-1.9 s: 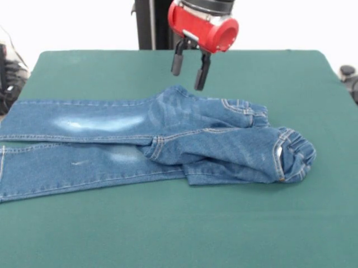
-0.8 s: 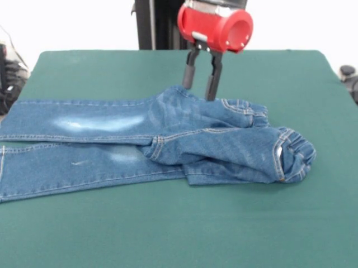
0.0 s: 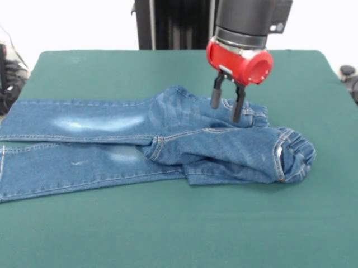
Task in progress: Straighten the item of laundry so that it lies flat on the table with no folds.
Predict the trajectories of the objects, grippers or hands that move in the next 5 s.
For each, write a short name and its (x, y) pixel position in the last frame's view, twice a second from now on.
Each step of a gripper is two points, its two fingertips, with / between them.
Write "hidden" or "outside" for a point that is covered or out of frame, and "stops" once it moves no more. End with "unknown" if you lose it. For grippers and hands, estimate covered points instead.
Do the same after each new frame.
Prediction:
blue jeans: (143, 143) (143, 143) (143, 143) (143, 143) (143, 143) (143, 143) (143, 142) (143, 142) (143, 140) (144, 139) (147, 137)
gripper: (232, 120)/(218, 109) (245, 119)/(231, 108) (245, 112)/(231, 101) (230, 119)/(219, 107) (220, 130)/(210, 118) (220, 131)/(210, 120) (219, 122)/(219, 122) (220, 119)/(220, 119) (220, 113)/(220, 112) (222, 112)/(222, 112) (230, 106)/(230, 105)

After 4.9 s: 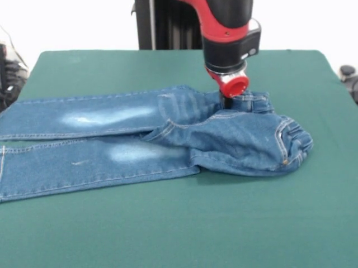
blue jeans: (145, 138) (155, 131) (172, 120) (176, 117) stops
gripper: (225, 109)/(225, 109) (244, 95)/(244, 95) (267, 69)/(267, 69) (267, 66)/(267, 66) (263, 70)/(253, 59) (232, 58)/(222, 46) (177, 53)/(170, 40) (112, 55)/(108, 41) (61, 60)/(59, 47) (54, 79)/(52, 66) (61, 100)/(59, 87)

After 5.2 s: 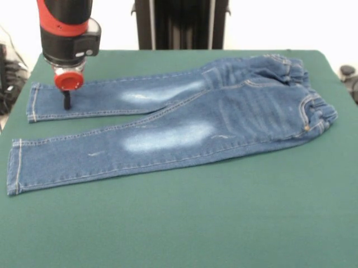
gripper: (67, 108)/(64, 95) (65, 107)/(62, 98) (63, 105)/(63, 105) (62, 105)/(62, 105) (57, 102)/(56, 99) (39, 97)/(36, 84) (40, 102)/(38, 89) (39, 104)/(38, 91) (40, 102)/(39, 100) stops

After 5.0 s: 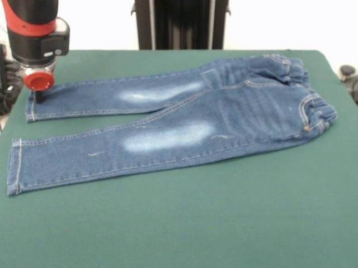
blue jeans: (176, 117) (175, 117) (171, 114) (163, 111) stops
gripper: (39, 102)/(39, 102) (39, 100)/(39, 100) (25, 77)/(25, 77) (1, 51)/(1, 51) outside outside (18, 51)/(16, 39) (57, 62)/(54, 51) (93, 71)/(89, 60) (138, 72)/(133, 61) (179, 71)/(173, 61)

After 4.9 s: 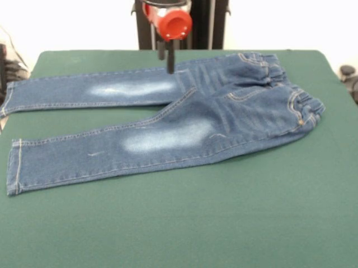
gripper: (169, 71)/(163, 61) (198, 70)/(193, 59) (215, 61)/(209, 50) (241, 59)/(235, 48) (251, 74)/(244, 64) (258, 78)/(251, 68) (262, 65)/(254, 55) (264, 53)/(256, 43) (254, 57)/(246, 48) (241, 65)/(234, 56) (245, 80)/(239, 70)

